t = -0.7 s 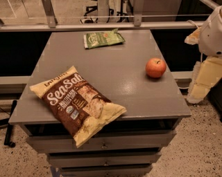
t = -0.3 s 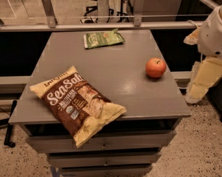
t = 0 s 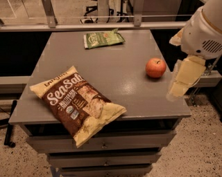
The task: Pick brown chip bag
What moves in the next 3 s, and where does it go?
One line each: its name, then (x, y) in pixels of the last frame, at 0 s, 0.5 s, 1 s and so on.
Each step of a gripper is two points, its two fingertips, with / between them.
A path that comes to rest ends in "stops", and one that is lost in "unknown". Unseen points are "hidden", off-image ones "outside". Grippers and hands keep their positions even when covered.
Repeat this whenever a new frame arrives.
brown chip bag: (77, 104) (77, 104) (77, 104) (77, 104) (81, 97) (87, 87) (93, 77)
robot gripper with yellow fingers: (172, 99)/(171, 42) (120, 99)/(133, 47) (79, 109)/(103, 63) (71, 116)/(93, 79) (74, 106)/(92, 78) (83, 86)/(94, 69) (92, 66)/(96, 60)

